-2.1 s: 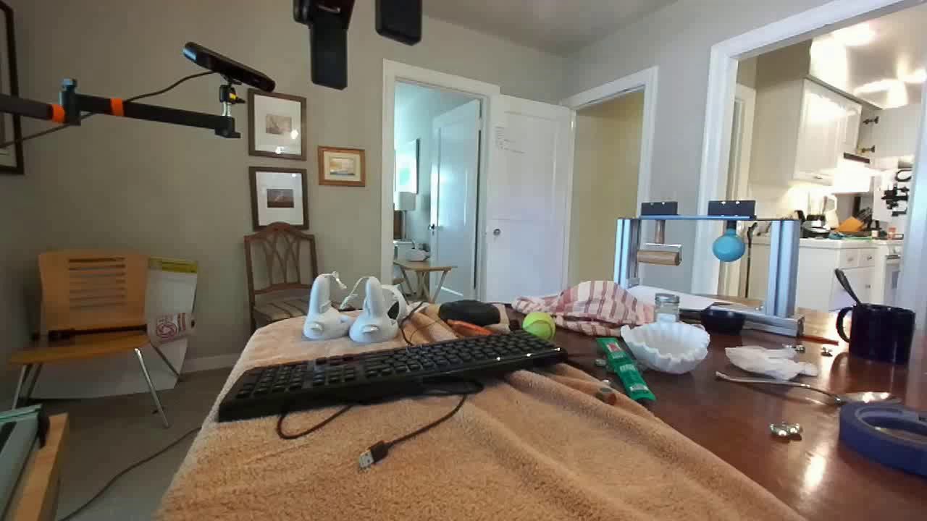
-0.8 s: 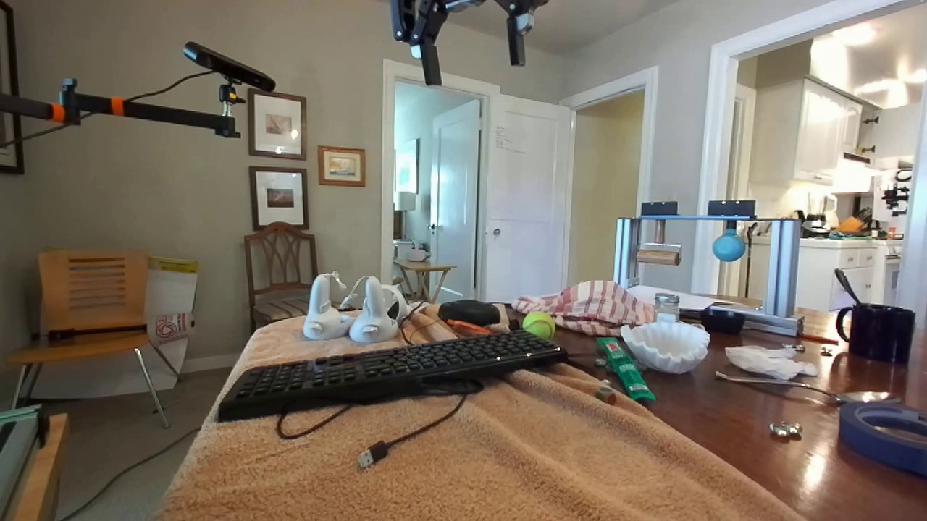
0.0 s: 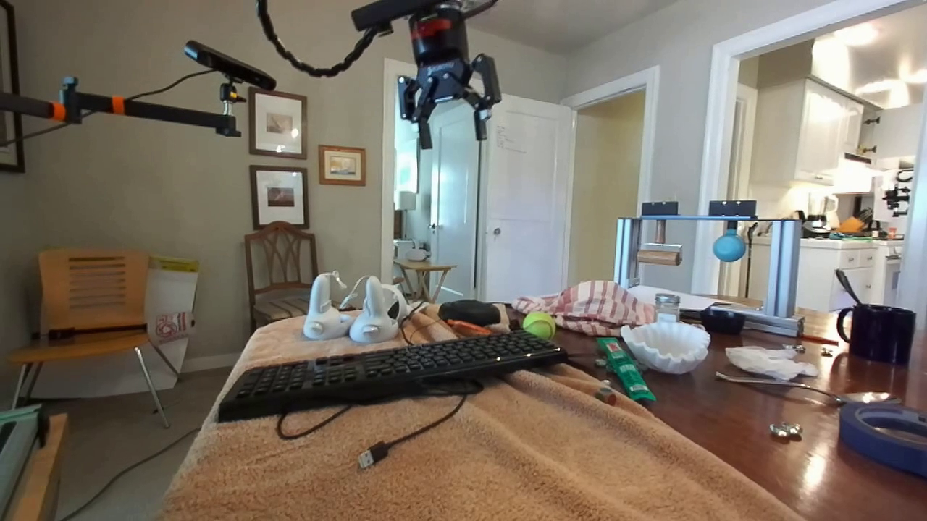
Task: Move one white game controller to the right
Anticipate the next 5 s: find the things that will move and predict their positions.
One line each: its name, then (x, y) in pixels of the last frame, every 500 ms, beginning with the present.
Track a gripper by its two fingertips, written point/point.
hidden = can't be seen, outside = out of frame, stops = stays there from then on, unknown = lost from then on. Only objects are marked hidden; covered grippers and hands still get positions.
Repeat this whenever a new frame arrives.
gripper: (480, 142)/(429, 150) (429, 167)/(395, 174) (434, 167)/(401, 175) (394, 199)/(373, 198) (361, 239)/(347, 233) (364, 257)/(350, 249) (360, 271)/(350, 261) (353, 289)/(346, 279) (354, 303)/(348, 296) stops

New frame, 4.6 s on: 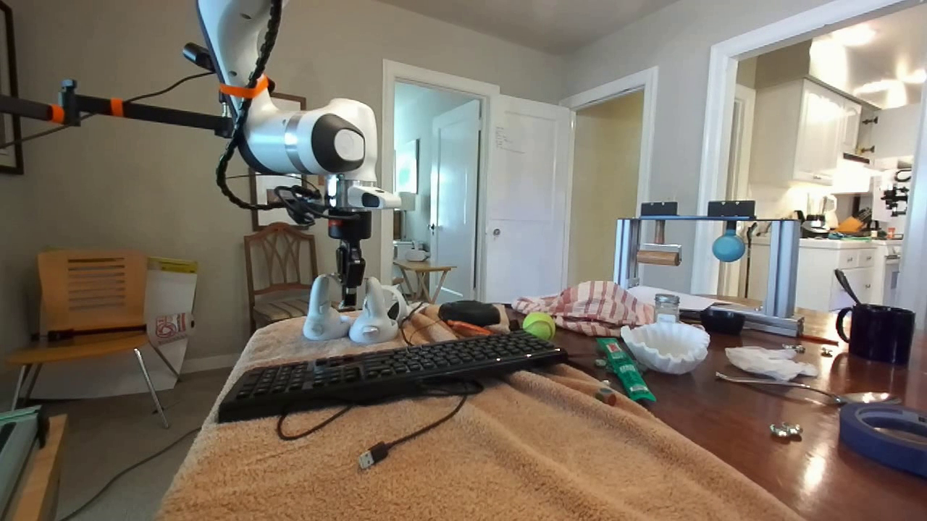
white game controller: (374, 314) (374, 314) (355, 289) (376, 260) (426, 248) (445, 272) (452, 313) (462, 357) (470, 407) (475, 441) (474, 441)
gripper: (351, 304)/(349, 302) (344, 298)/(343, 298) (349, 243)/(349, 242) (382, 205)/(382, 204) (403, 186)/(404, 185) (417, 197)/(417, 195) (435, 205)/(435, 202) (453, 232)/(453, 229) (443, 298)/(443, 294) (434, 339)/(435, 328) (412, 256)/(413, 233)

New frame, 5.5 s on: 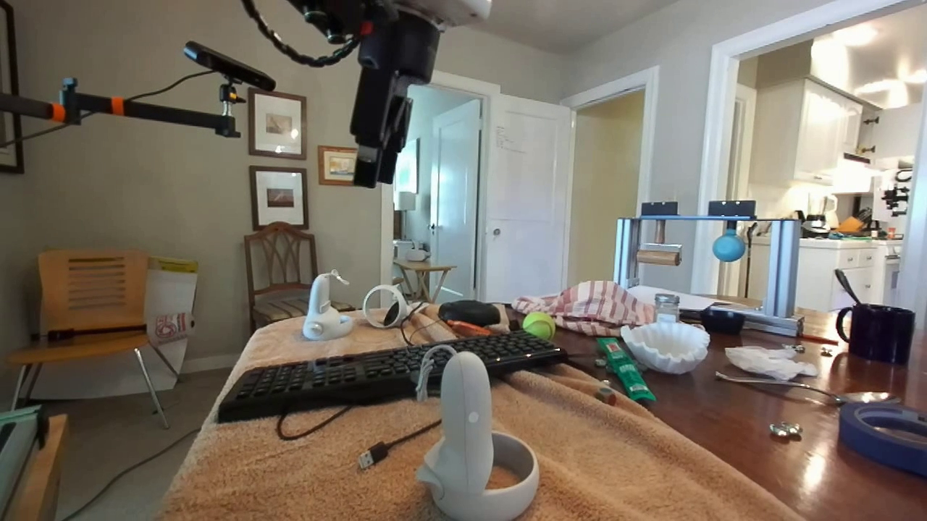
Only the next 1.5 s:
gripper: (365, 188)/(382, 185) (369, 154)/(368, 176) (414, 162)/(401, 179) (433, 202)/(416, 204)

